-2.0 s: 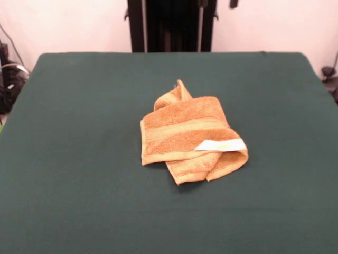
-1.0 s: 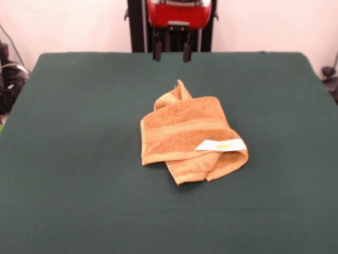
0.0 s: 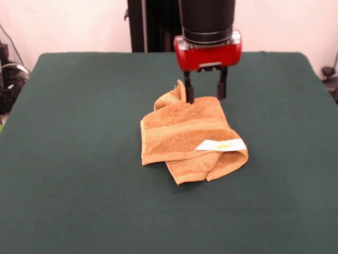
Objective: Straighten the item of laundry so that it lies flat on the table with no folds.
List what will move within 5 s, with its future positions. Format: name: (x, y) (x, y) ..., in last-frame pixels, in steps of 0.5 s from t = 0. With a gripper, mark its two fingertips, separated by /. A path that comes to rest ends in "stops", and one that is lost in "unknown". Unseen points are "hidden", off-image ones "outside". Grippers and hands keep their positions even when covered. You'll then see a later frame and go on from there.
gripper: (224, 104)/(201, 107) (227, 123)/(203, 127) (201, 151)/(179, 155) (208, 164)/(187, 170) (225, 161)/(204, 168) (235, 144)/(215, 153) (237, 141)/(217, 150) (228, 149)/(210, 157) (229, 150)/(211, 159) (228, 141)/(210, 150) (226, 138)/(208, 148)

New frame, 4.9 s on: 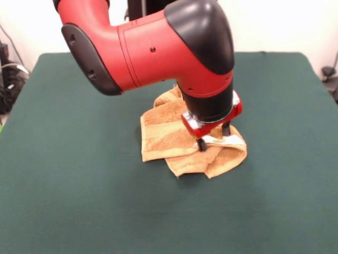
orange towel: (191, 132) (191, 132) (193, 133) (193, 133) (194, 130) (192, 125) (193, 119) (203, 104) (217, 73) (213, 65) (209, 73)
gripper: (227, 138)/(209, 148) (226, 138)/(209, 148) (217, 145)/(217, 145) (216, 145)/(216, 145) (218, 123)/(218, 123) (221, 89)/(221, 89) (223, 78)/(223, 78) (234, 57)/(234, 57) (249, 13)/(249, 13) outside (223, 9)/(223, 9)

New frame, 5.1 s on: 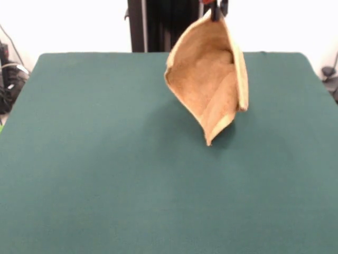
orange towel: (209, 76) (213, 92) (212, 90) (192, 74) (183, 67) (195, 56) (201, 59) (202, 41) (198, 40) (198, 56) (199, 113)
gripper: (223, 13)/(223, 13) (228, 55)/(228, 55) (227, 47)/(227, 47) (207, 8)/(207, 8) outside outside outside outside outside outside outside

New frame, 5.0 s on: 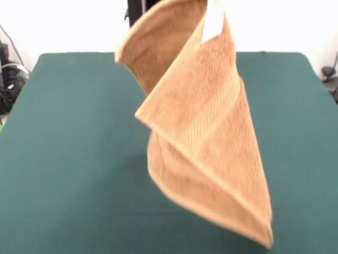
orange towel: (199, 113) (198, 122) (195, 134) (199, 152) (216, 165) (243, 160) (250, 156) (232, 171) (232, 176) stops
gripper: outside (216, 7)/(216, 7) (211, 31)/(211, 31) (225, 64)/(225, 64) (255, 99)/(255, 99) (309, 93)/(309, 93) (281, 86)/(281, 86) (211, 89)/(211, 89) (195, 79)/(178, 64) (188, 66)/(173, 47) (153, 57)/(135, 36)

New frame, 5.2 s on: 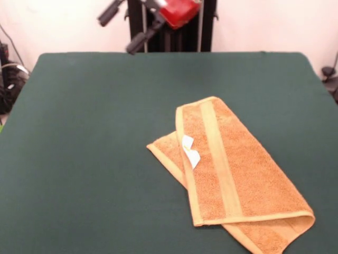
gripper: (121, 50)/(101, 29) (119, 85)/(101, 70) (148, 115)/(132, 104) (199, 127)/(182, 121) (235, 131)/(212, 131) (260, 133)/(234, 137) (260, 141)/(234, 147) (242, 144)/(217, 150) (222, 142)/(196, 148) (196, 158)/(171, 163) (183, 165)/(160, 169)

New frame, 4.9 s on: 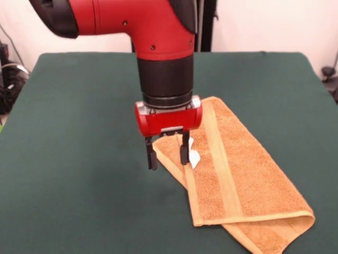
gripper: (185, 164)/(161, 168) (193, 158)/(171, 161) (206, 141)/(185, 144) (201, 144)/(181, 147) (198, 150)/(178, 152) (197, 151)/(177, 152) (182, 153)/(182, 153) stops

